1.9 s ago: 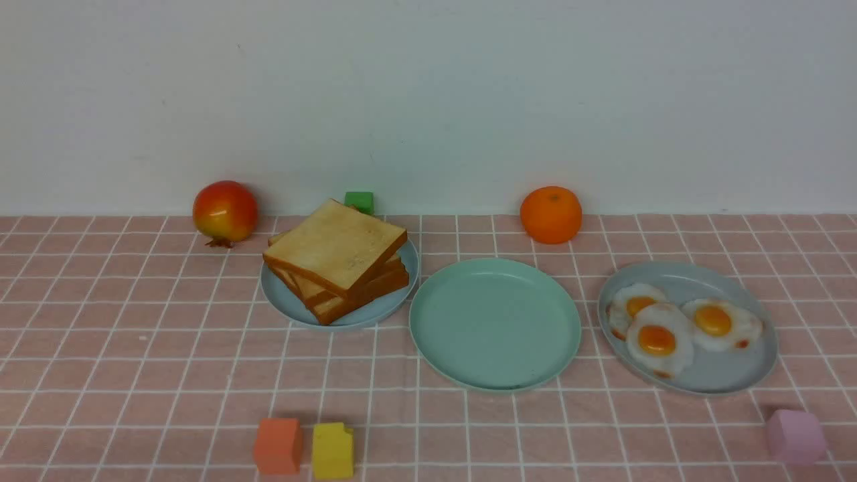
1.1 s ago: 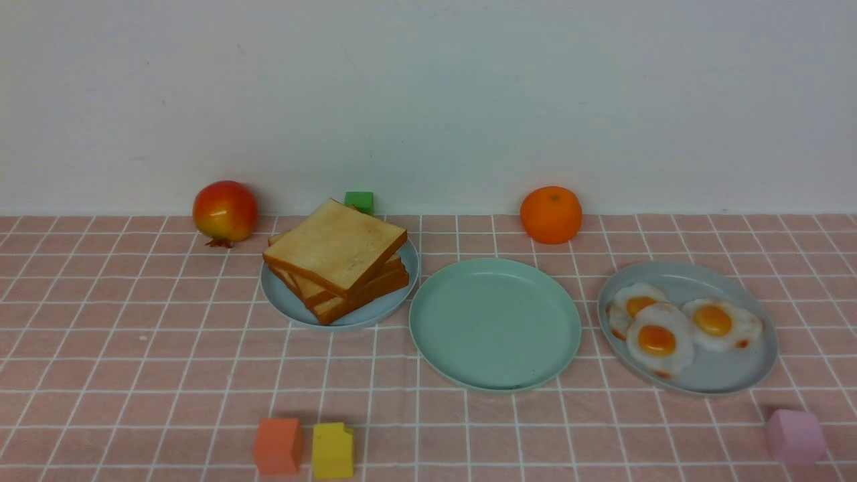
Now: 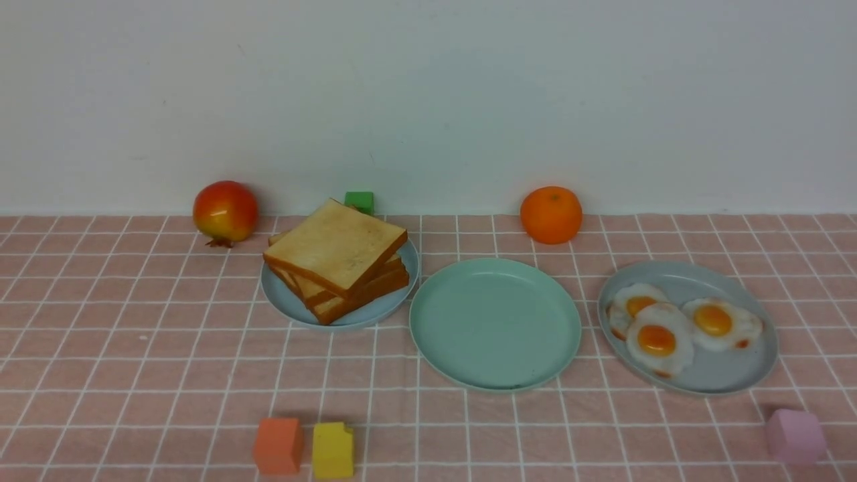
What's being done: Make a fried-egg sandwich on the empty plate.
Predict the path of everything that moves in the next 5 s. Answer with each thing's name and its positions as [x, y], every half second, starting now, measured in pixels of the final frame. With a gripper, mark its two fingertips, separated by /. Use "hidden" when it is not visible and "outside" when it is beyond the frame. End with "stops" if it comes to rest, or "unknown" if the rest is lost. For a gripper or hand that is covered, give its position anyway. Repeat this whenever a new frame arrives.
slice of toast: [335, 248] [335, 248] [335, 248] [335, 248] [335, 248] [335, 248] [335, 248] [338, 248] [331, 232] [423, 237] [516, 318]
robot's left gripper: outside outside outside outside [195, 253]/[207, 242] [257, 274]/[293, 252] [259, 252]/[295, 231] [272, 263]/[301, 246] [282, 253]/[292, 247] [318, 171]/[329, 165] [465, 298]/[475, 295]

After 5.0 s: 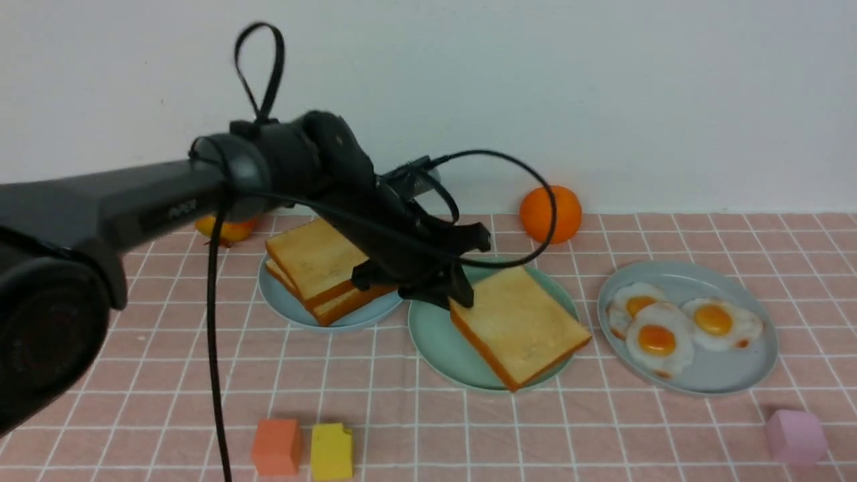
slice of toast: [520, 325] [504, 327] stops
fried egg: [659, 339] [659, 339] [659, 339] [659, 339] [659, 339] [659, 339] [658, 339] [652, 340] [642, 322] [563, 308] [482, 317]
robot's left gripper: [464, 301]/[475, 298] [424, 245]/[473, 239] [255, 71]/[297, 66] outside outside outside outside outside outside outside outside
robot's right gripper: outside outside outside outside [817, 252]/[851, 257] [668, 284]/[701, 289] [662, 307]/[690, 314] [668, 323]/[673, 325] [682, 300]/[683, 300] [573, 275]/[574, 275] [506, 284]/[516, 286]

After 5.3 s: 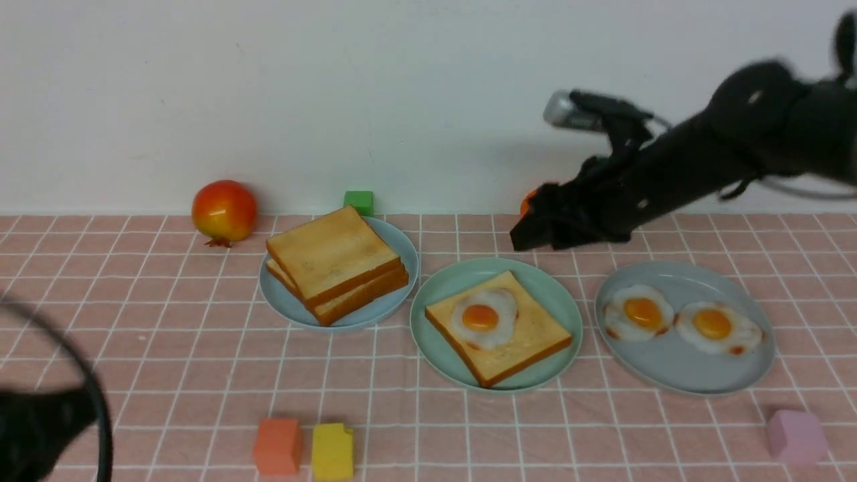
slice of toast: [333, 257] [333, 257] [333, 257] [333, 257] [339, 254] [350, 229] [382, 209] [462, 274] [510, 313] stops
robot's left gripper: [61, 430]/[91, 417] [205, 261]/[248, 250] [270, 242]/[301, 237] [265, 236]/[294, 232] [285, 245]/[289, 244] [277, 210]/[278, 210] [335, 177]/[336, 177] [470, 261]/[471, 261] [440, 262]/[471, 259] [393, 116]/[432, 108] [150, 299]/[152, 299]
robot's right gripper: [513, 244]/[547, 242] [614, 286]/[655, 277] [613, 444]/[651, 416] [599, 424]/[638, 401] [578, 372]/[617, 350] [588, 346]/[629, 325] [695, 348]/[746, 338] [711, 329]/[767, 328] [715, 335]/[771, 333] outside outside

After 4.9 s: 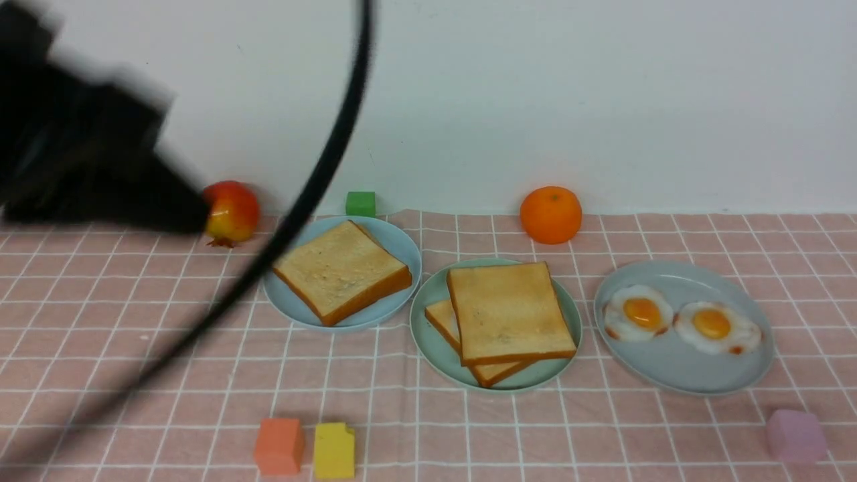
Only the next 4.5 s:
robot's left gripper: [217, 192]/[219, 192] outside outside outside stops

